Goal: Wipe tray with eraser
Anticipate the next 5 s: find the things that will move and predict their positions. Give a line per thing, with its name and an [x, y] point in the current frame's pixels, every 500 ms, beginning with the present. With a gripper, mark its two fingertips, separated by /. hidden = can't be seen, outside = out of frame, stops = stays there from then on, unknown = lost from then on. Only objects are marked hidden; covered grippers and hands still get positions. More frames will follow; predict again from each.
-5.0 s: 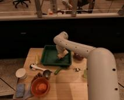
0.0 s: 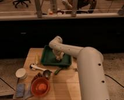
black eraser: [59, 60] [59, 60] [59, 60] [59, 60] [59, 60] [59, 60] [59, 60] [59, 60] [58, 59] [56, 58] [54, 61]
robot's right gripper: [58, 58]/[57, 57] [58, 58]/[57, 57] [58, 58]/[57, 57] [58, 58]/[57, 57] [58, 58]/[57, 58] [58, 58]/[57, 58] [58, 58]/[57, 58] [58, 57]/[57, 57] [59, 55]/[58, 55] [57, 55]/[56, 55] [54, 59]/[53, 59]

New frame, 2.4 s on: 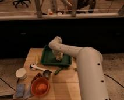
black eraser: [59, 60] [59, 60] [59, 60] [59, 59] [57, 58] [55, 60] [56, 62] [59, 60] [60, 58] [56, 59] [55, 62]
robot's right gripper: [58, 58]/[57, 58] [58, 58]/[57, 58] [58, 58]/[57, 57] [59, 55]/[58, 55] [58, 55]/[57, 55] [54, 58]/[53, 58] [56, 62]/[55, 62] [61, 59]/[60, 59] [60, 55]/[59, 55] [55, 56]/[54, 56] [54, 61]/[53, 60]

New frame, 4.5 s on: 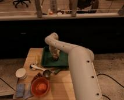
black eraser: [56, 59] [55, 62] [61, 62] [60, 59] [57, 60] [56, 62] [61, 63] [62, 59] [58, 59] [56, 60] [56, 60]
robot's right gripper: [55, 56]/[54, 56] [54, 61]/[53, 60] [60, 59]/[59, 59] [61, 55]/[59, 55] [55, 56]/[54, 56] [55, 60]/[54, 60] [60, 60]/[59, 60] [62, 56]/[61, 56] [58, 56]/[57, 56] [55, 58]/[54, 58] [55, 58]/[54, 58]

